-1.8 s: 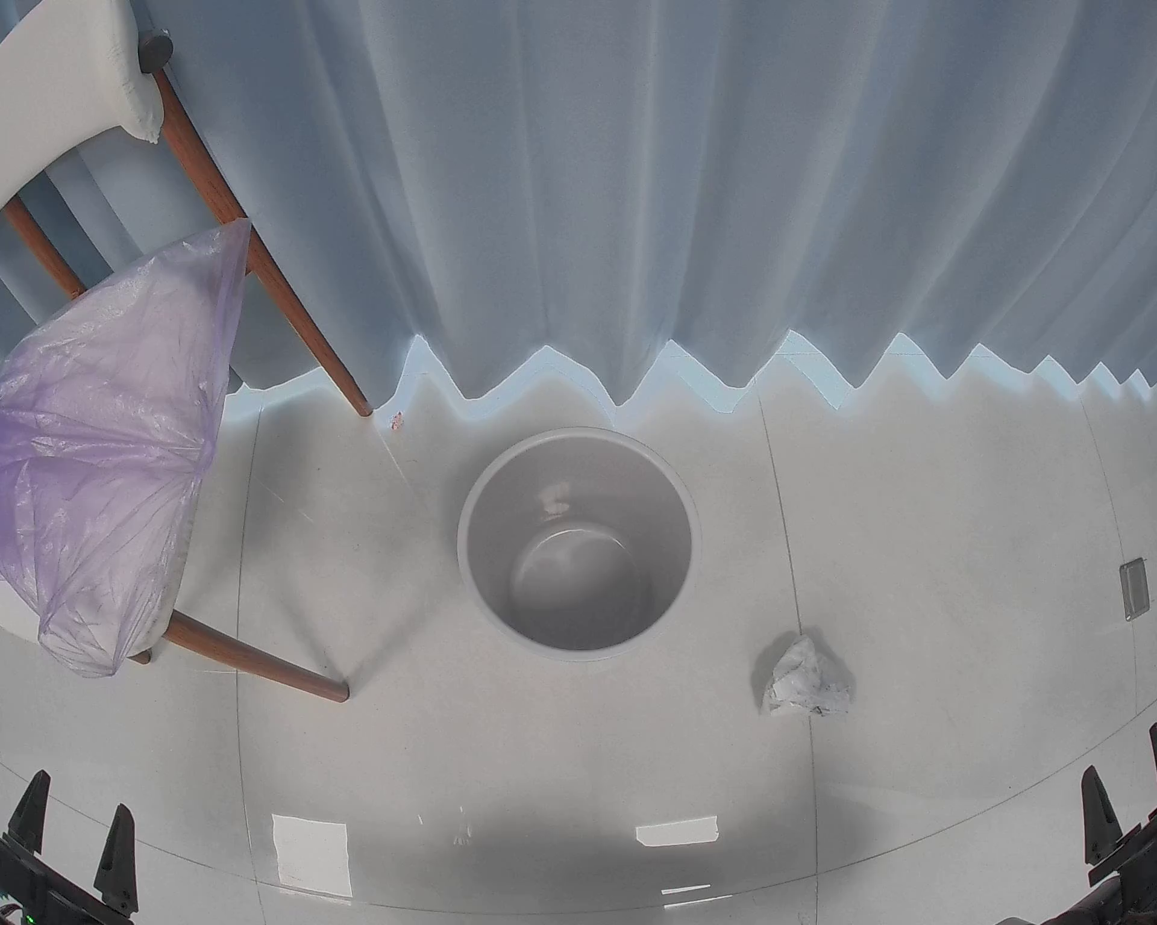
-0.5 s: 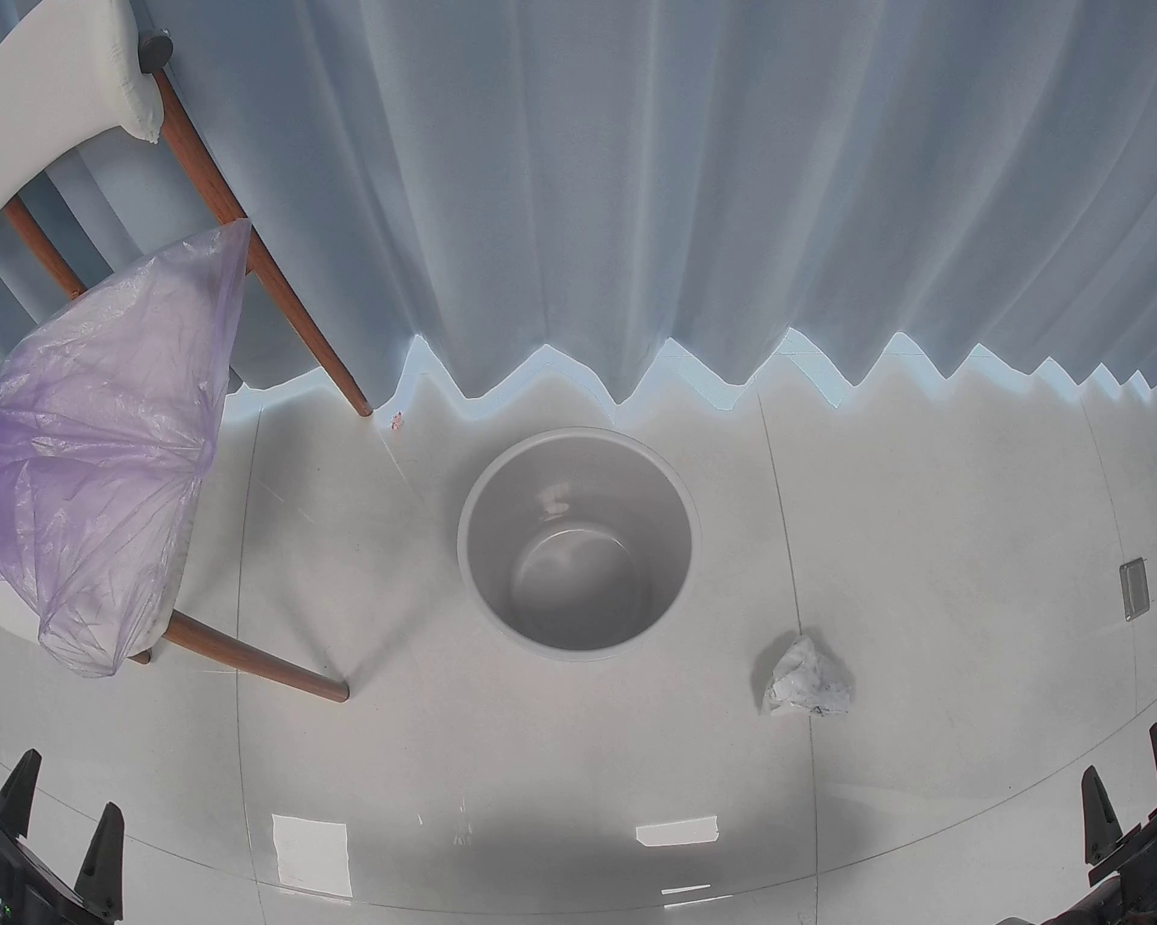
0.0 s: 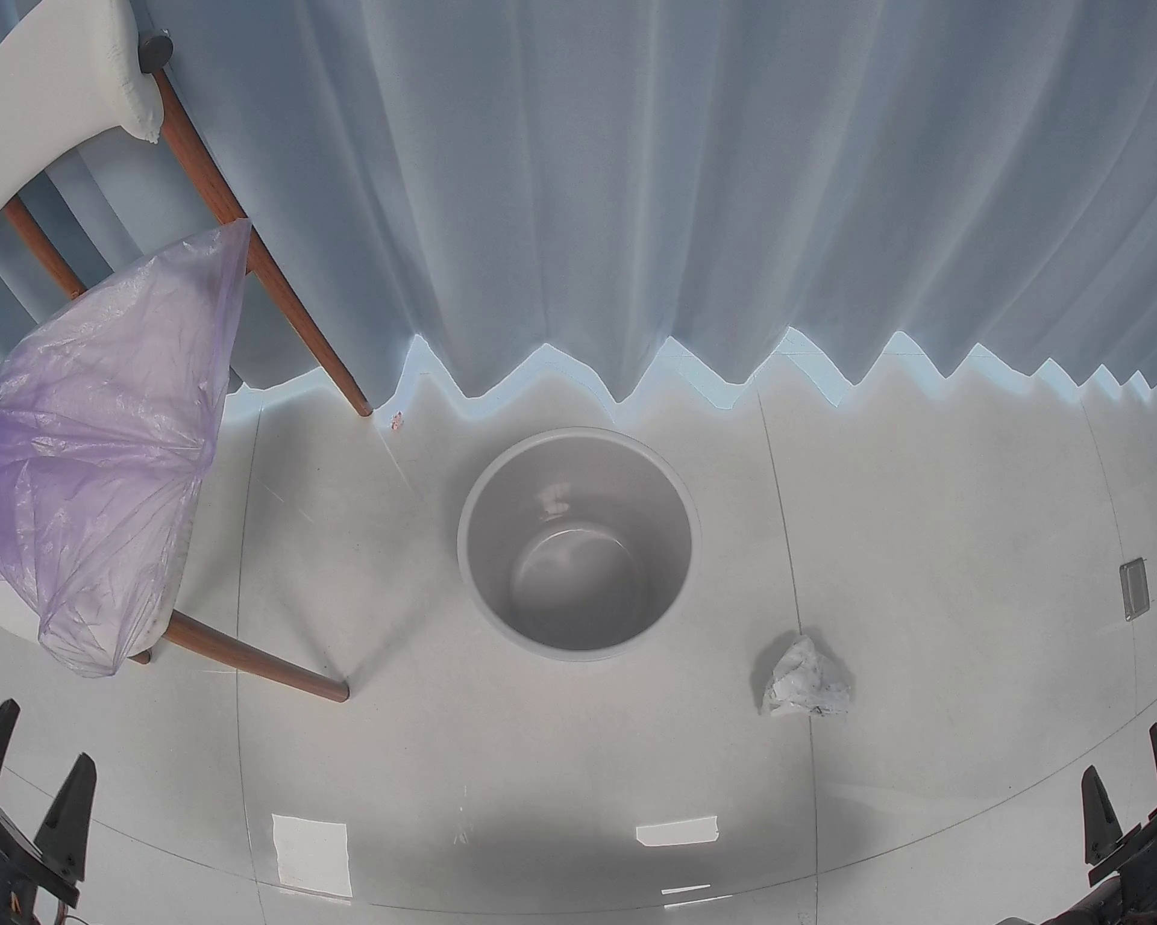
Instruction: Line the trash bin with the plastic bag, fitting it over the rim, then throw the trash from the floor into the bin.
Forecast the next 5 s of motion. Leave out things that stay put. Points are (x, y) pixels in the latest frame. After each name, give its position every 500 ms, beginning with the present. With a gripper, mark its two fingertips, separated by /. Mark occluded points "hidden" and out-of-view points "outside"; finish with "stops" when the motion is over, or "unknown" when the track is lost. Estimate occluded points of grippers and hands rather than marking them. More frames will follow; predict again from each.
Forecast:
robot's left gripper: (15, 705)/(86, 761) (21, 642)/(90, 688) (40, 631)/(115, 676) (58, 591)/(133, 638) (46, 465)/(129, 516) (114, 419)/(214, 483) (152, 440)/(254, 507) (136, 399)/(227, 465) (158, 428)/(206, 465) (178, 445)/(183, 449) (186, 465)/(191, 467)

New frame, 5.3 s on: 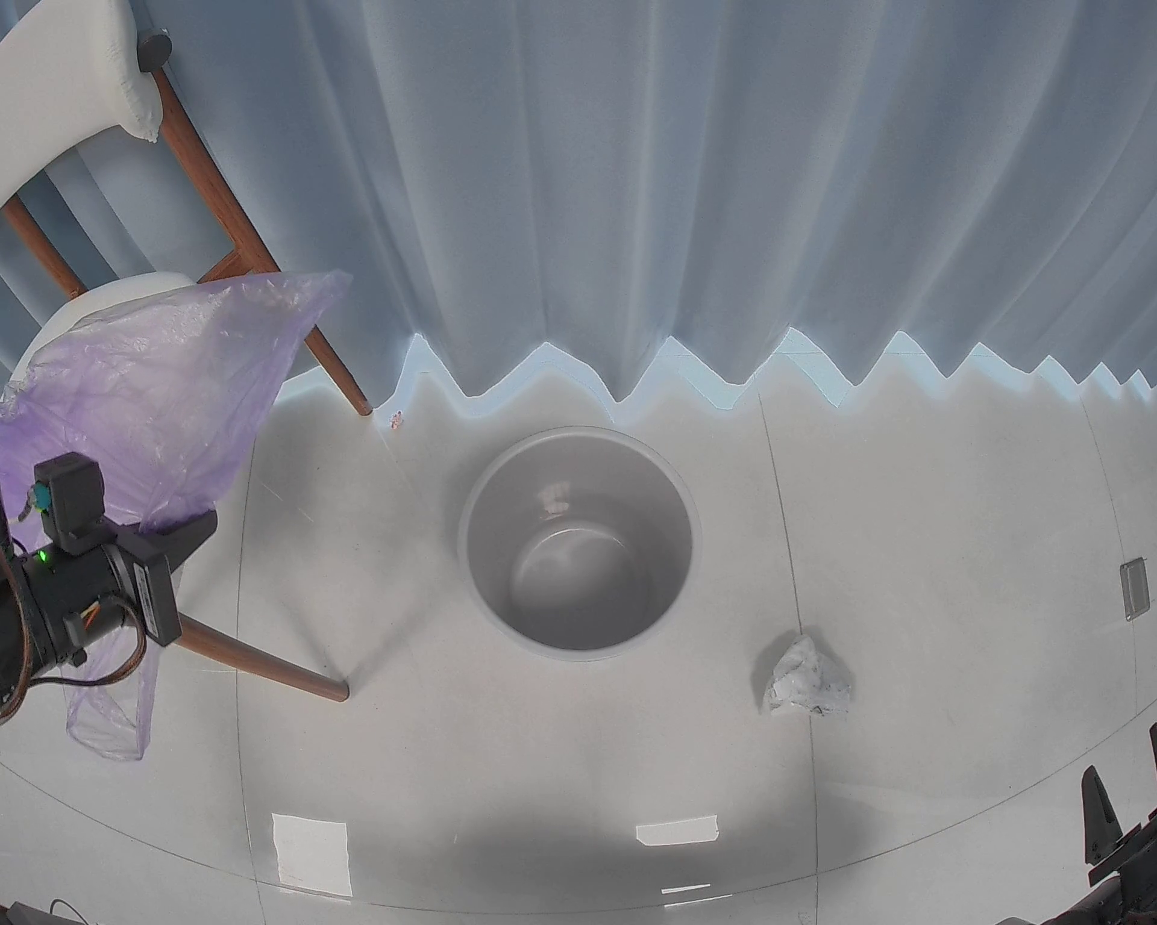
purple plastic bag: (141, 461) (199, 449) (256, 438) (405, 441) (521, 469) (597, 512) (597, 484) (599, 495) (594, 500) (576, 515) (582, 536)
robot's left gripper: (208, 516)/(212, 518) (228, 518)/(231, 519) (286, 439)/(287, 439) (522, 417)/(525, 419) (595, 333)/(599, 334) (555, 478)/(559, 481) (512, 406)/(516, 408) (517, 454)/(521, 455) (517, 474)/(521, 475) (481, 497)/(485, 498) (497, 527)/(501, 528)

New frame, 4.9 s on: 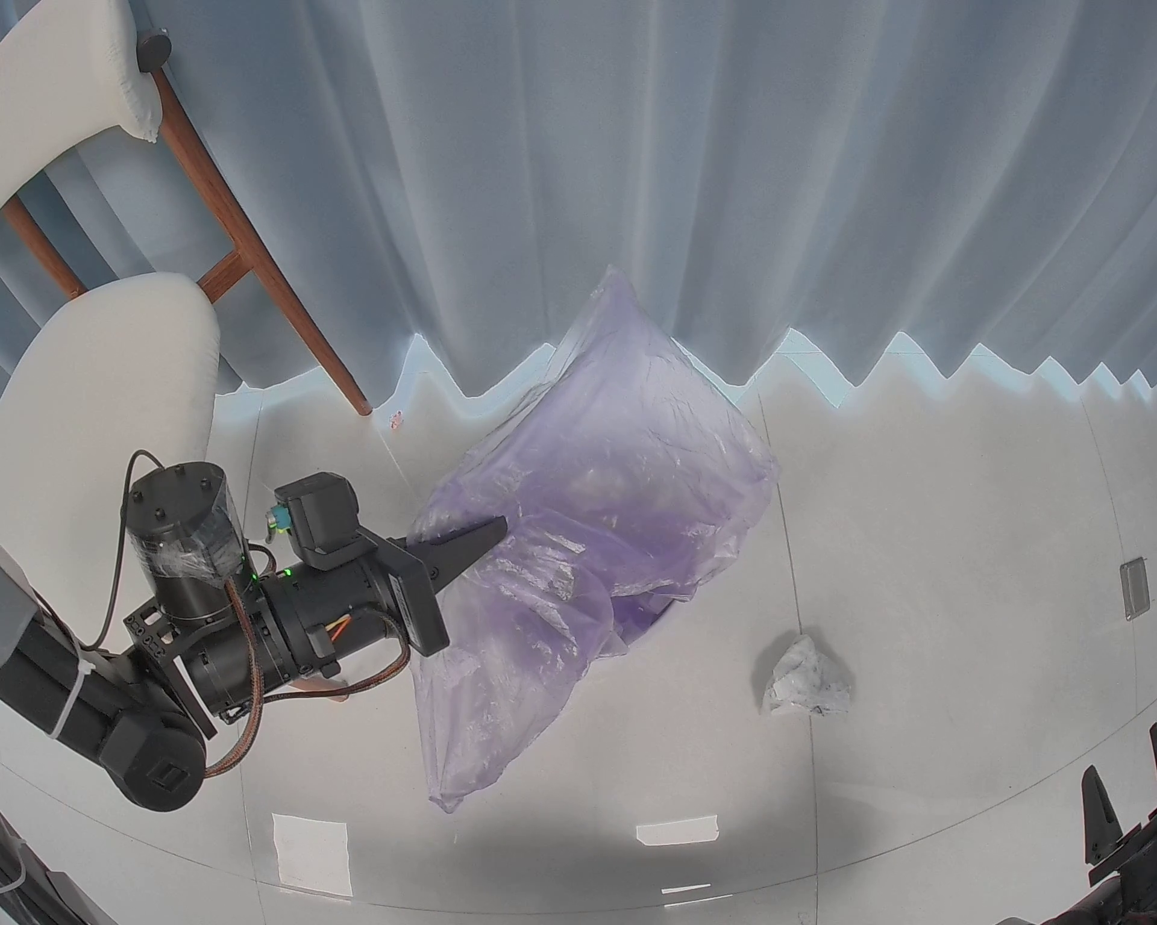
purple plastic bag: (580, 531) (589, 555) (593, 564) (574, 551) (556, 538) (537, 526) (542, 537) (556, 538) (566, 528) (571, 524) (570, 515)
robot's left gripper: (495, 522)/(499, 524) (505, 541)/(509, 543) (510, 556)/(514, 557) (513, 567)/(517, 569) (509, 566)/(512, 568) (428, 506)/(432, 506) (442, 525)/(446, 526) (466, 515)/(470, 517) (485, 504)/(489, 506) (491, 498)/(495, 499) (487, 482)/(491, 484)
robot's right gripper: (1091, 772)/(1152, 734) (1091, 771)/(1152, 734) (1091, 771)/(1152, 734) (1091, 772)/(1152, 734) (1091, 772)/(1152, 734) (1091, 771)/(1152, 734) (1091, 772)/(1152, 734) (1088, 775)/(1150, 733) (1136, 734)/outside (1140, 722)/(1126, 715) (1033, 760)/(1010, 797)

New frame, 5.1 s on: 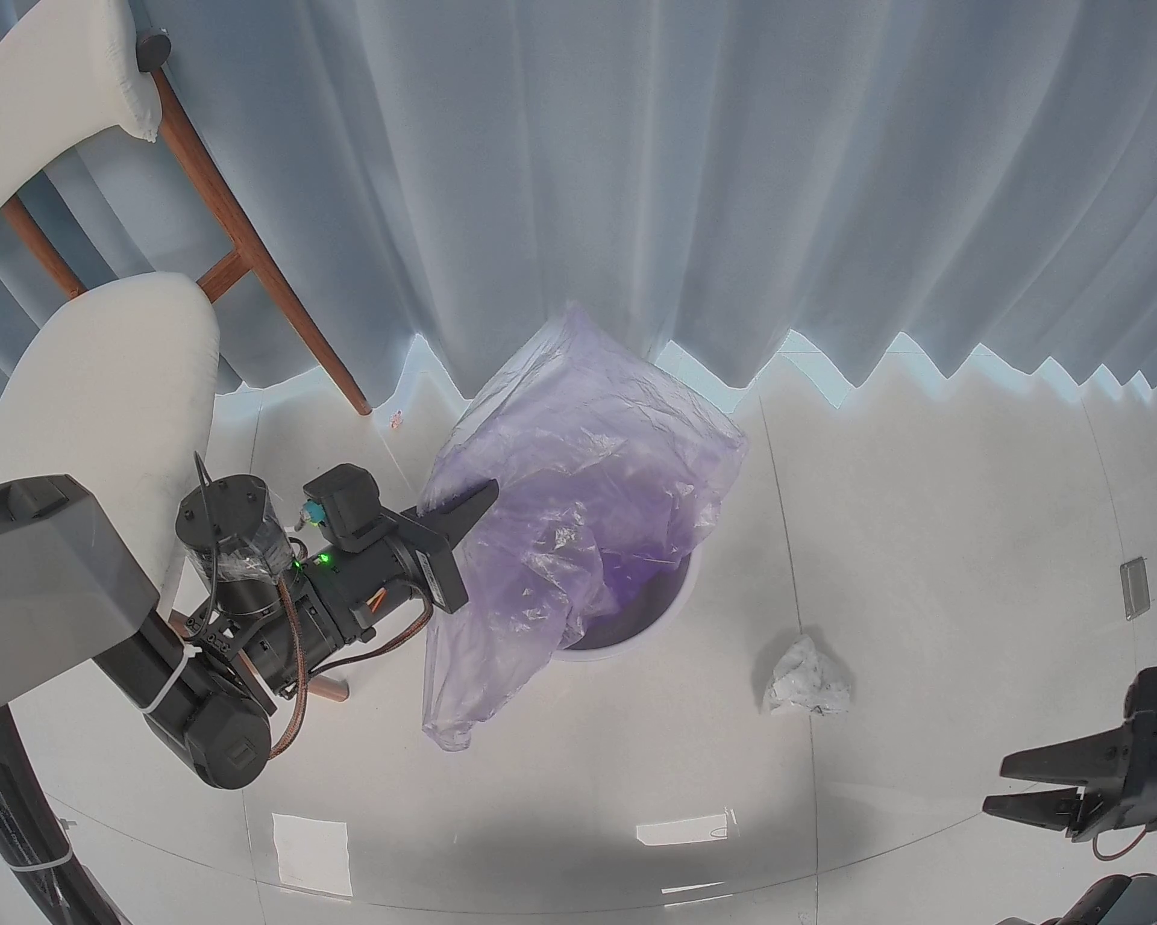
purple plastic bag: (569, 513) (571, 518) (598, 556) (625, 593) (642, 612) (642, 620) (652, 613) (660, 589) (672, 578) (681, 569) (687, 563)
robot's left gripper: (487, 484)/(491, 486) (489, 491)/(493, 493) (564, 579)/(568, 581) (594, 674)/(598, 678) (628, 732)/(631, 736) (630, 738)/(633, 741) (631, 690)/(635, 693) (620, 601)/(625, 603) (603, 624)/(637, 643) (535, 585)/(629, 627) (446, 521)/(532, 531)
robot's right gripper: (1007, 770)/(991, 808) (891, 678)/(899, 733) (834, 566)/(854, 650) (781, 562)/(837, 609) (714, 606)/(790, 599) (733, 588)/(768, 587) (763, 594)/(767, 594) (765, 505)/(767, 507) (782, 525)/(784, 527) (820, 489)/(821, 491) (826, 483)/(828, 486)

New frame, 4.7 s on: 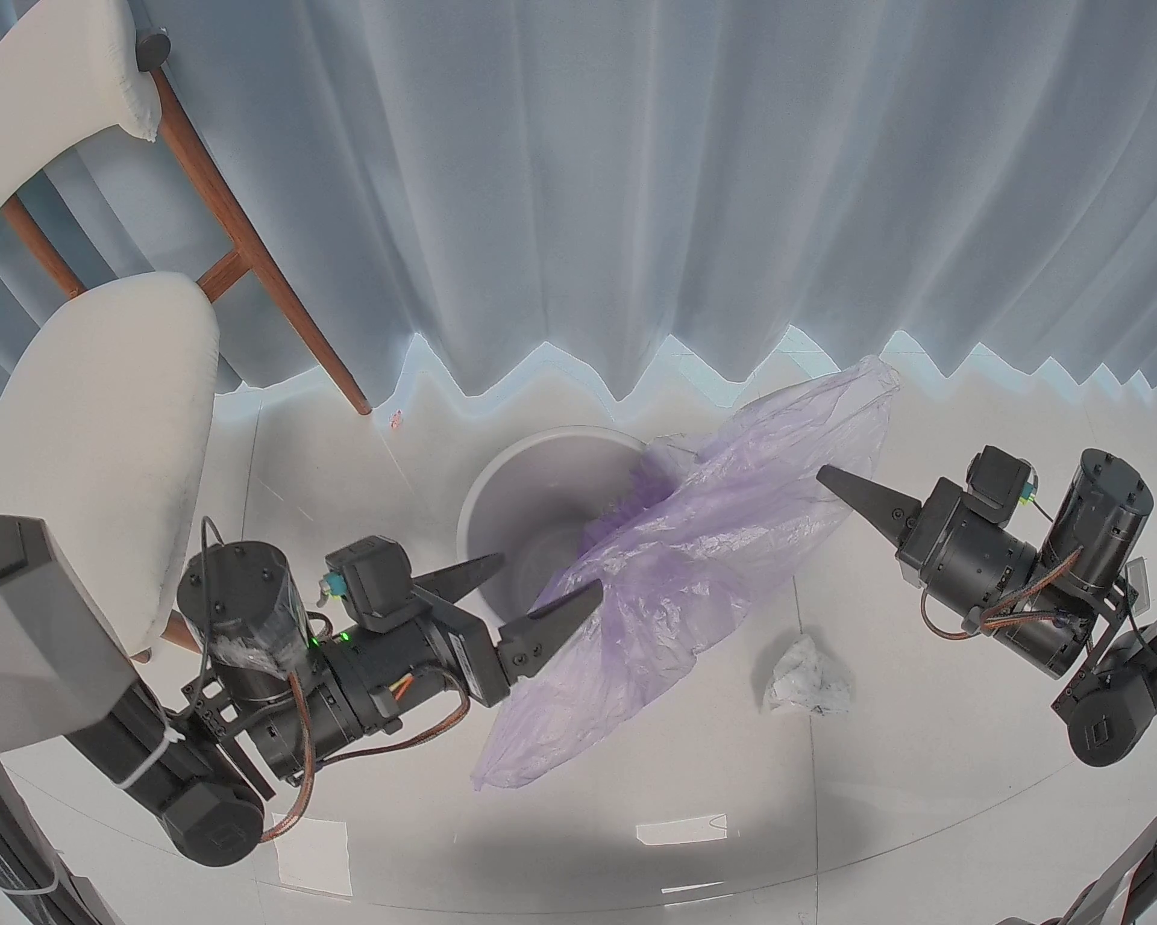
purple plastic bag: (683, 562) (689, 564) (695, 563) (700, 560) (707, 558) (714, 557) (698, 549) (648, 531) (615, 556) (616, 580) (616, 582)
robot's left gripper: (502, 558)/(594, 587) (442, 527)/(527, 538) (505, 608)/(599, 636) (570, 704)/(664, 753) (584, 705)/(677, 744) (618, 690)/(665, 709) (609, 618)/(614, 619) (493, 471)/(497, 471) (465, 532)/(469, 531) (465, 587)/(469, 586) (480, 571)/(483, 569)
robot's right gripper: (826, 481)/(827, 483) (827, 482)/(828, 484) (826, 477)/(828, 480) (824, 481)/(825, 483) (828, 457)/(829, 460) (821, 456)/(821, 459) (821, 456)/(821, 459) (809, 445)/(810, 448) (777, 505)/(778, 507) (753, 544)/(755, 546) (766, 518)/(768, 521)

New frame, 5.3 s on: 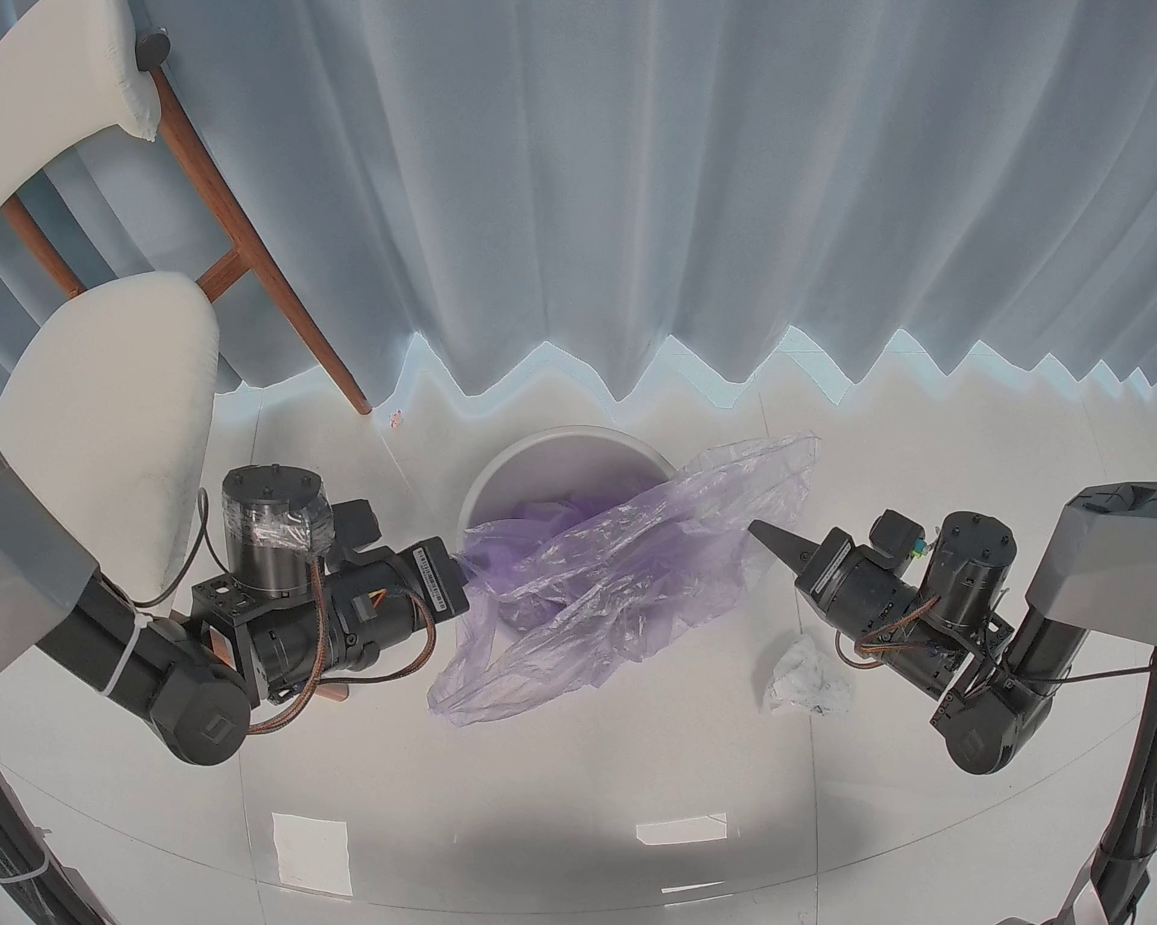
purple plastic bag: (613, 580) (618, 585) (631, 589) (633, 565) (635, 542) (633, 536) (624, 557) (618, 568) stops
robot's left gripper: (482, 562)/(485, 560) (484, 568)/(488, 566) (497, 566)/(501, 564) (491, 567)/(495, 566) (488, 564)/(492, 563) (447, 571)/(452, 570) (438, 558)/(442, 557) stops
robot's right gripper: (757, 531)/(763, 537) (719, 539)/(745, 600) (685, 571)/(718, 630) (705, 592)/(707, 596) (745, 549)/(747, 552) (779, 511)/(781, 514) (749, 576)/(754, 583) (745, 564)/(771, 612) (776, 510)/(790, 578) (747, 522)/(758, 599) (740, 577)/(741, 581)

